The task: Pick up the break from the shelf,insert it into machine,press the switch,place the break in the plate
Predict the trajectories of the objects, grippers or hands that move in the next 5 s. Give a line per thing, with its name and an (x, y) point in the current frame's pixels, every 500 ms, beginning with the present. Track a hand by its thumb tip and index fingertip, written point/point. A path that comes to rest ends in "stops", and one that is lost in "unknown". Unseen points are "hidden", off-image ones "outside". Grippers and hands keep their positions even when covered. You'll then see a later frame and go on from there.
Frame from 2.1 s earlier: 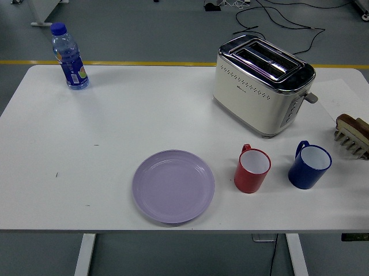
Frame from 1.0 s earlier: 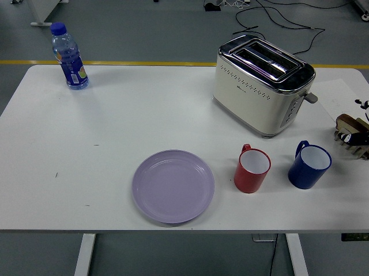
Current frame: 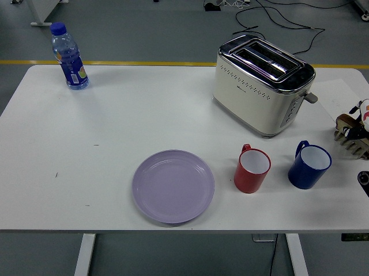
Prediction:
slice of bread: (354, 135) (354, 132) (350, 122) (362, 92) (364, 30) (303, 5) (274, 21) (270, 35) (271, 43) (270, 52) (261, 61)
five-fingered robot hand: (344, 129)/(350, 113) (347, 126)/(352, 113) (353, 111)/(360, 98) outside outside (317, 1)/(325, 0) (283, 3)/(289, 0) (273, 17)/(278, 7) (273, 26)/(274, 16) (271, 38)/(270, 24) (268, 49)/(266, 22)

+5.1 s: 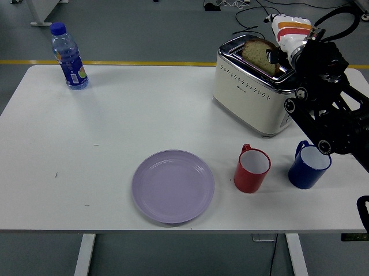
slice of bread: (259, 63) (259, 63) (259, 63) (259, 63) (259, 63) (259, 63) (259, 64) (258, 68) (258, 74) (260, 62) (260, 62)
gray toaster lever: hidden hidden (311, 98) (311, 98) (311, 98) (311, 98) (310, 100) (308, 104) (305, 109) (311, 98) (311, 98)
five-fingered robot hand: (268, 51)/(265, 21) (269, 48)/(273, 5) (295, 24)/(319, 8) (340, 44)/(344, 21) (339, 84)/(334, 68) (325, 105)/(319, 91) (318, 110)/(311, 99) (317, 115)/(310, 103) (317, 120)/(310, 109) (331, 118)/(325, 109) (330, 99)/(345, 79)

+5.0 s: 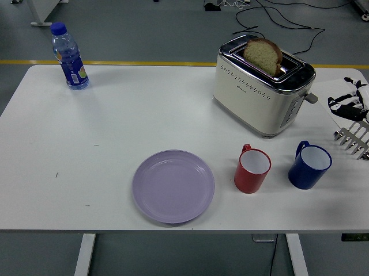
slice of bread: (260, 62) (260, 62) (260, 62) (260, 62) (260, 62) (260, 62) (260, 62) (260, 62) (260, 62) (259, 62) (253, 53)
five-fingered robot hand: (330, 99)/(345, 79) (309, 54)/(337, 26) (273, 47)/(291, 14) (249, 50)/(259, 15) (249, 54)/(255, 23) (257, 53)/(263, 29) (262, 53)/(270, 33) (256, 57)/(262, 39) (256, 57)/(261, 40) (258, 55)/(260, 40) (247, 43)/(250, 28)

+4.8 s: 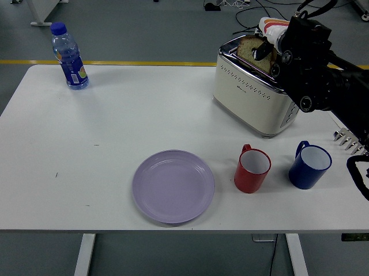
slice of bread: (256, 58) (247, 45) (248, 21) (209, 54) (186, 122) (173, 178) (162, 183) (158, 184) (161, 179) (163, 183) (164, 185)
purple plate: (174, 186) (174, 186) (174, 186) (174, 186) (174, 186) (174, 186) (172, 187) (164, 191) stops
five-fingered robot hand: (253, 51)/(256, 34) (238, 33)/(240, 17) (249, 2)/(254, 0) (210, 34)/(214, 17) (185, 105)/(188, 86) (171, 159)/(174, 142) (161, 165)/(164, 148) (158, 166)/(160, 149) (162, 164)/(156, 146) (160, 149)/(152, 124) (161, 70)/(146, 40)

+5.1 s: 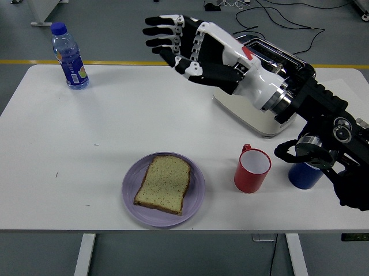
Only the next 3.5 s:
robot's right hand: (156, 47) outside outside outside outside outside outside outside

